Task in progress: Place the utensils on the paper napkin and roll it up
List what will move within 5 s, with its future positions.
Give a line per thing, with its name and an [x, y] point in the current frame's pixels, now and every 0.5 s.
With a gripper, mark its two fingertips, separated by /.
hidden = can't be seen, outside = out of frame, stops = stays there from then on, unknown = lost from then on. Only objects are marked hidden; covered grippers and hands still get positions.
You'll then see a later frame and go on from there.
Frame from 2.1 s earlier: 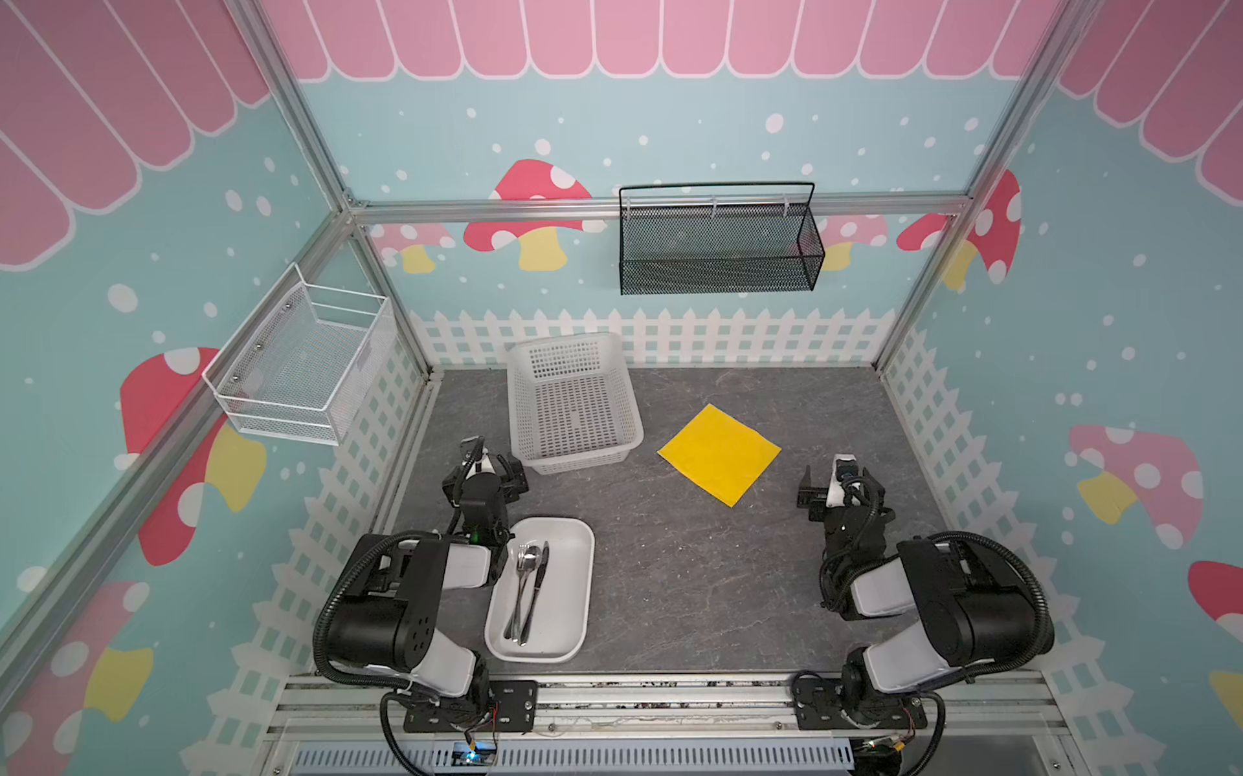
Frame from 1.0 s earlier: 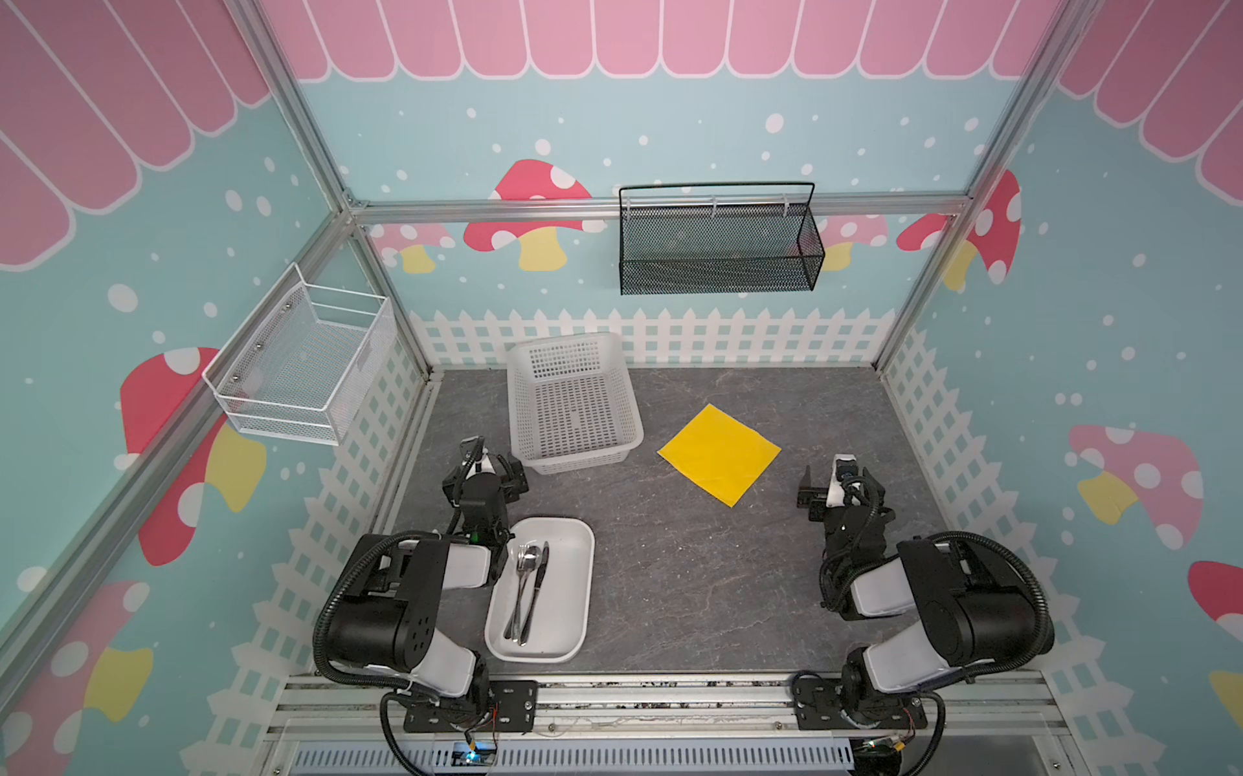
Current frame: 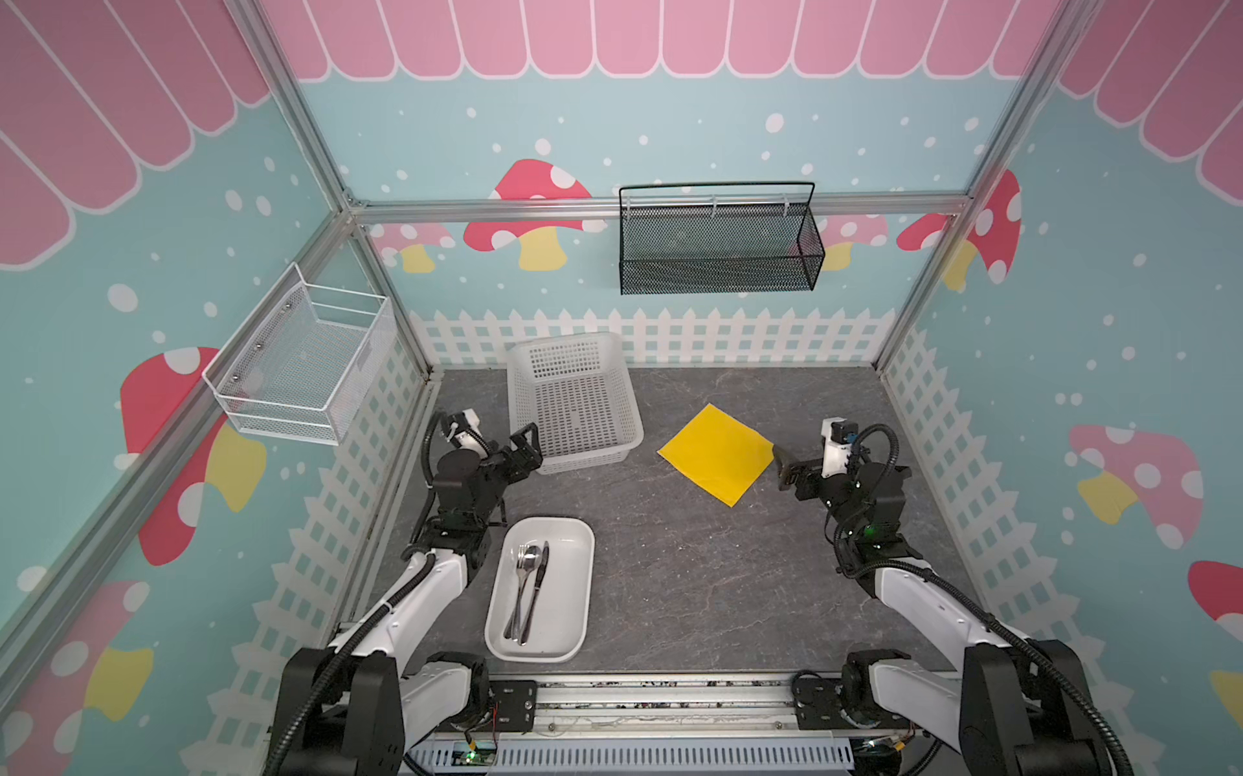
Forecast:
white tray: [540, 588] [540, 588] [540, 588] [540, 588] [540, 588] [540, 588] [540, 588] [540, 588] [543, 581] [553, 560] [558, 549]
yellow paper napkin: [719, 454] [719, 454] [719, 454] [719, 454] [719, 454] [721, 456] [721, 456] [721, 456] [721, 455] [718, 464] [709, 501]
metal knife: [534, 592] [534, 592] [534, 592] [534, 592] [534, 592] [534, 592] [534, 592] [534, 592] [537, 586] [545, 566] [550, 555]
metal fork: [519, 596] [519, 596] [519, 596] [519, 596] [519, 596] [519, 596] [519, 596] [519, 596] [521, 590] [530, 571] [537, 557]
metal spoon: [521, 590] [521, 590] [521, 590] [521, 590] [521, 590] [521, 590] [521, 590] [521, 590] [523, 584] [532, 565] [539, 553]
robot's left gripper: [498, 442]/[534, 427] [568, 451]/[600, 438] [604, 441]/[638, 433] [563, 474]/[599, 464] [577, 487]/[611, 483] [555, 519]/[593, 511] [532, 475]/[566, 459] [541, 494]/[575, 482] [567, 530]/[602, 520] [584, 498]/[618, 496] [588, 486]/[622, 487]
robot's right gripper: [775, 447]/[821, 440] [744, 478]/[774, 472] [731, 481]/[757, 477] [702, 484]/[731, 482] [696, 455]/[732, 457] [702, 463]/[738, 464] [706, 473]/[743, 472] [707, 479]/[745, 478] [701, 451]/[738, 450] [698, 450]/[732, 448] [698, 498]/[729, 492]

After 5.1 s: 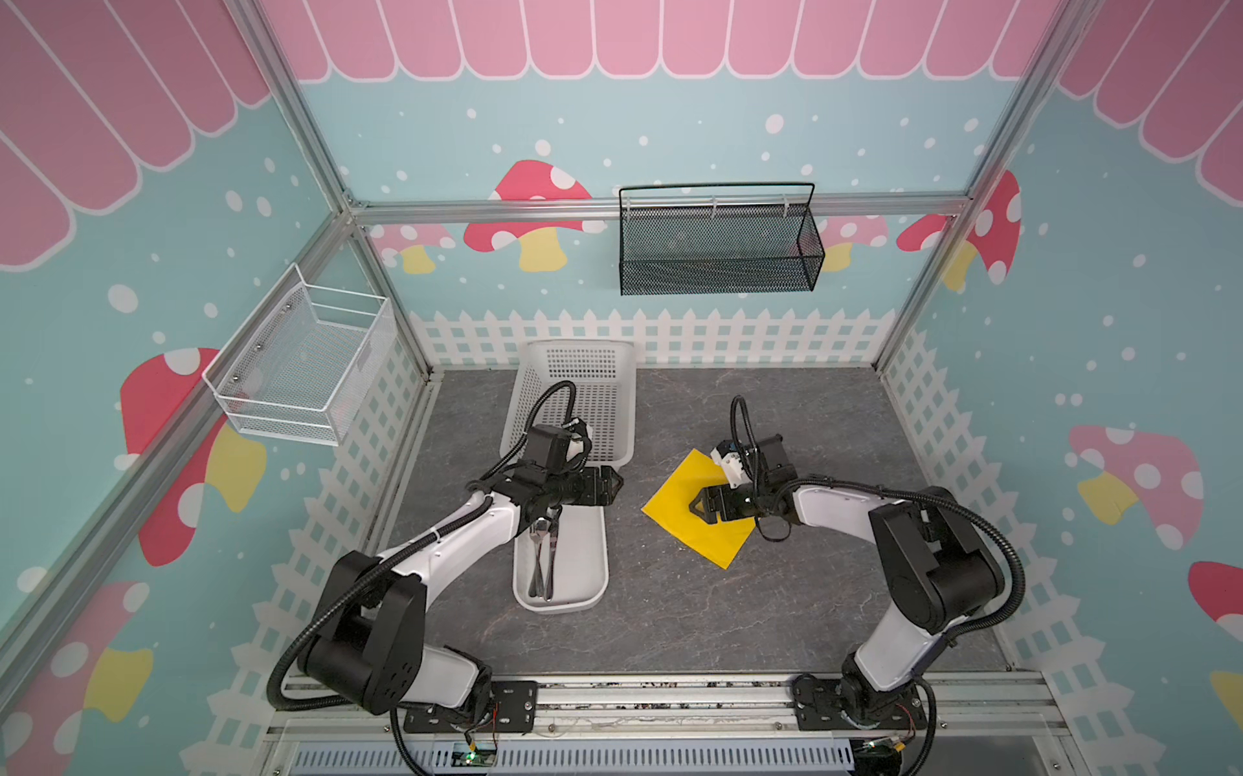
yellow paper napkin: [707, 508] [699, 533] [701, 533] stops
metal knife: [552, 553] [552, 553] [552, 553] [552, 553] [552, 553] [552, 553] [552, 553] [552, 553] [552, 553] [555, 553] [577, 555]
robot's left gripper: [588, 480]/[621, 482] [658, 478]/[683, 482] [671, 535]/[689, 535] [661, 530]/[679, 529] [659, 520]/[679, 519] [614, 502]/[635, 502] [540, 540]/[559, 536] [544, 552]/[562, 549] [547, 558]/[561, 556] [554, 567]/[567, 566] [573, 565]/[584, 565]
robot's right gripper: [691, 509]/[722, 504] [714, 503]/[743, 506] [711, 517]/[732, 517] [720, 528]/[743, 531] [722, 525]/[746, 529] [725, 492]/[760, 493] [722, 491]/[747, 489] [722, 486]/[747, 484] [725, 485]/[752, 484] stops

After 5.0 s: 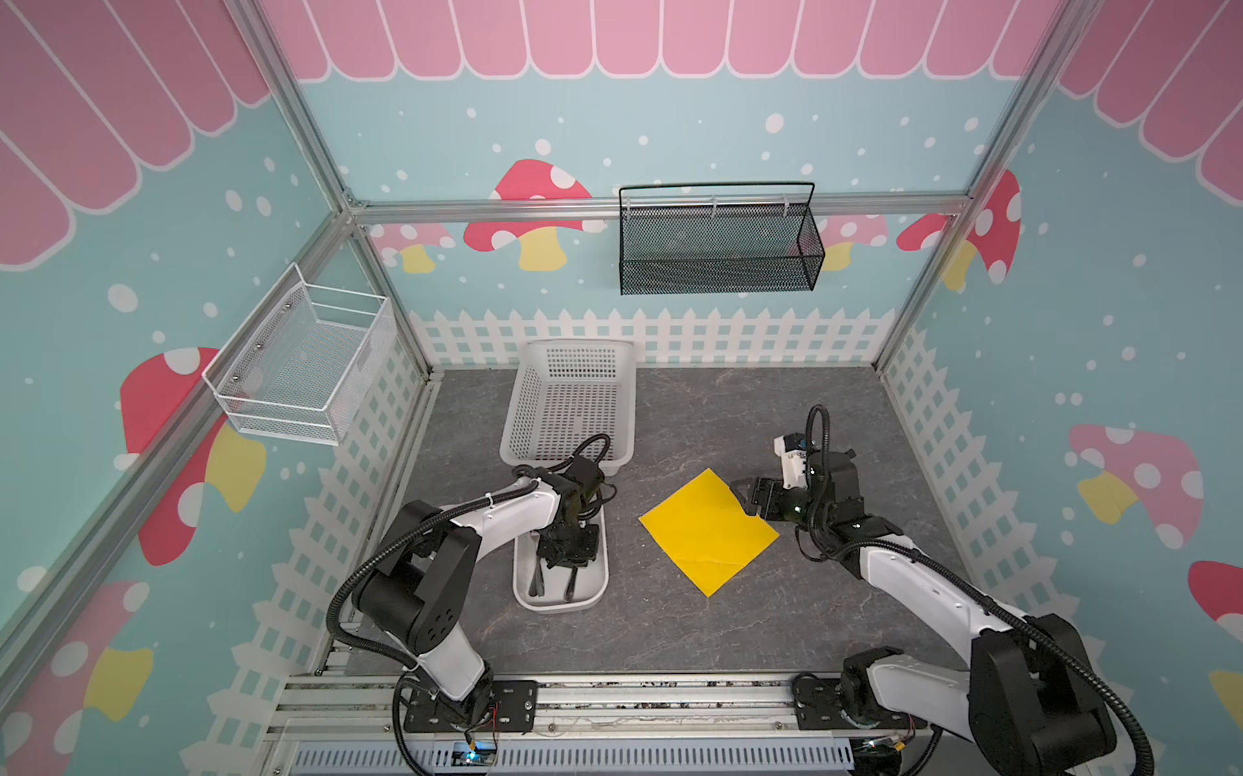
metal knife: [577, 555] [577, 555] [578, 555] [580, 554] [579, 552] [575, 551] [571, 549] [616, 533] [696, 515] [722, 511] [721, 516]
robot's left gripper: [573, 565]/[584, 566] [575, 566]/[586, 567] [575, 567]/[586, 568] [578, 566]/[585, 567] [577, 563]/[582, 563] [572, 562]/[577, 562] [567, 559]/[571, 560] [612, 534]/[616, 536] [696, 518]/[700, 519] [720, 516]/[725, 516] [718, 522]/[723, 522]
robot's right gripper: [732, 485]/[761, 487] [729, 486]/[759, 489] [729, 484]/[759, 487] [729, 488]/[759, 491] [730, 486]/[761, 488] [730, 487]/[761, 490] [730, 487]/[762, 489] [733, 486]/[765, 489] [755, 490]/[791, 497] [770, 501]/[806, 511] [768, 506]/[804, 515]

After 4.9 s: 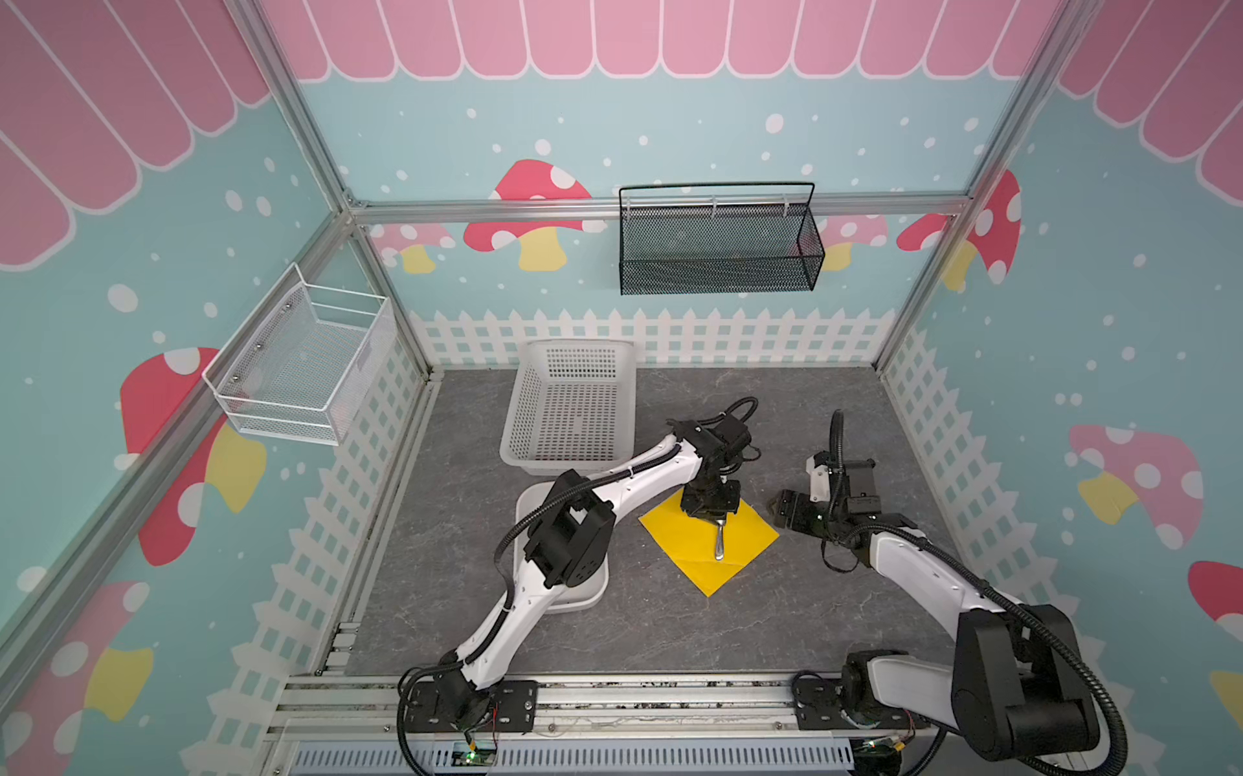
robot's left gripper: [718, 522]/[723, 522] [720, 521]/[725, 521] [719, 522]/[724, 522] [717, 521]/[723, 521] [716, 521]/[724, 521] [693, 482]/[707, 482] [586, 482]/[633, 486] [540, 525]/[575, 517] [544, 537]/[568, 531] [537, 541]/[554, 537] [532, 556]/[549, 553]
robot's right gripper: [768, 505]/[805, 515] [766, 508]/[802, 517] [764, 510]/[800, 519] [764, 510]/[800, 519] [762, 511]/[797, 519] [747, 498]/[775, 501] [737, 482]/[757, 469] [686, 498]/[703, 477] [675, 506]/[691, 496] [666, 502]/[684, 499] [665, 498]/[683, 497]

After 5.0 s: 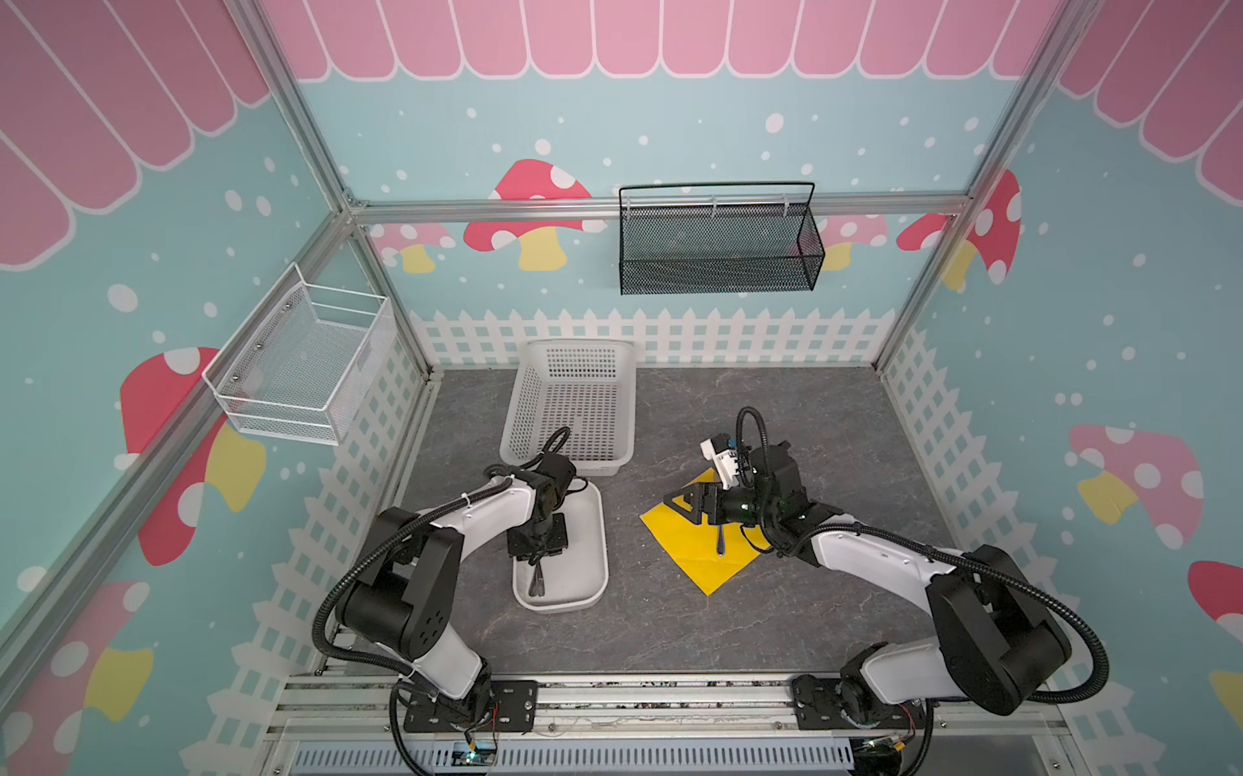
metal fork: [538, 555] [555, 557] stops
metal spoon: [540, 551] [557, 554] [571, 557] stops
robot's left gripper: [532, 556]/[549, 553] [550, 557]/[556, 556] [567, 563]/[574, 563] [567, 557]/[570, 556] [558, 550]/[569, 548] [564, 555]/[572, 554] [567, 549]/[568, 549] [565, 547]/[574, 546] [570, 553]/[571, 553] [566, 550]/[566, 550] [558, 553]/[561, 553]
robot's right gripper: [665, 498]/[683, 497] [666, 498]/[686, 497] [668, 498]/[689, 497] [669, 498]/[691, 496] [668, 493]/[690, 492] [668, 496]/[690, 494] [628, 534]/[648, 526] [615, 543]/[635, 533] stops

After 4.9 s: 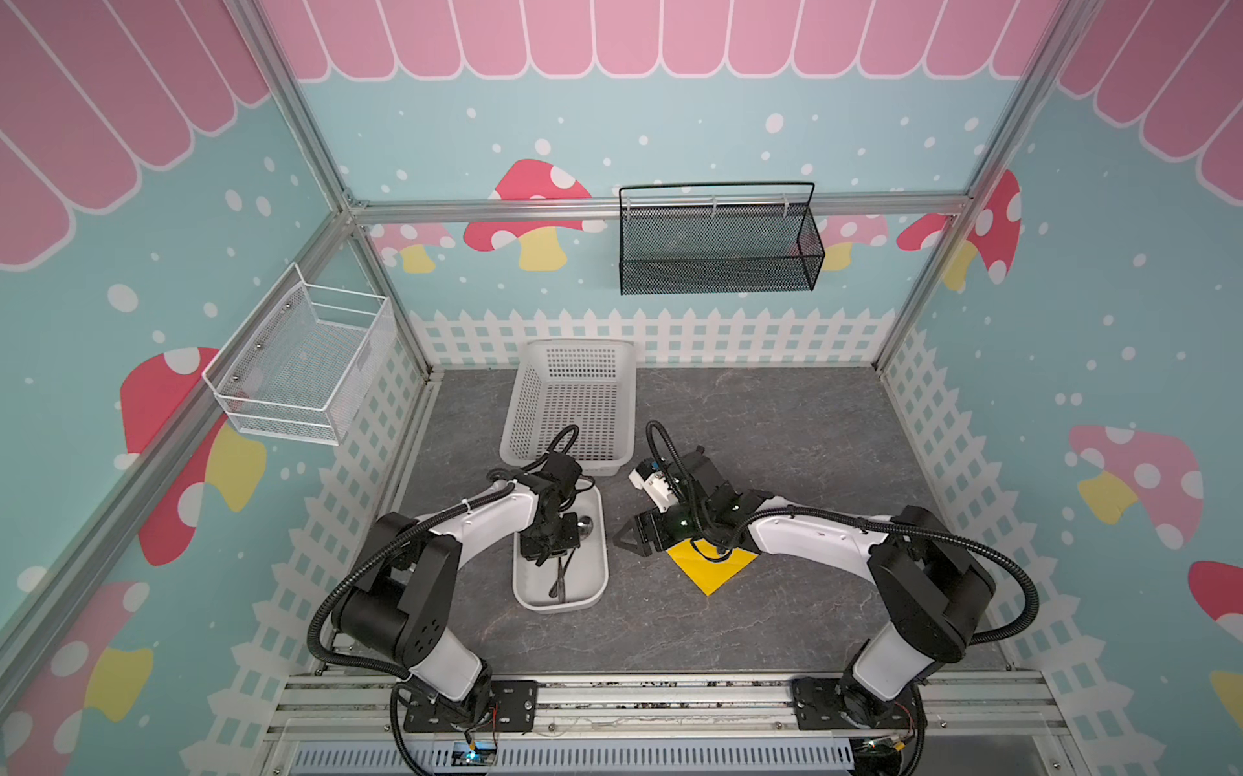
metal fork: [561, 561] [561, 561] [560, 559] [568, 553] [633, 543] [699, 521] [707, 518] stops
robot's left gripper: [559, 553]/[560, 553] [555, 560]/[561, 559] [560, 557]/[560, 557] [564, 543]/[564, 543] [637, 531]/[638, 531] [707, 511]/[708, 511] [710, 512]/[711, 512] [709, 513]/[711, 513] [707, 514]/[710, 514] [708, 513]/[714, 513] [705, 502]/[715, 501]
robot's right gripper: [615, 541]/[639, 529] [616, 542]/[640, 531] [622, 538]/[648, 527] [660, 502]/[693, 496] [709, 500]/[741, 506] [734, 500]/[763, 511] [743, 518]/[773, 529] [740, 518]/[769, 529] [734, 526]/[764, 538] [728, 525]/[758, 536] [729, 515]/[758, 524]

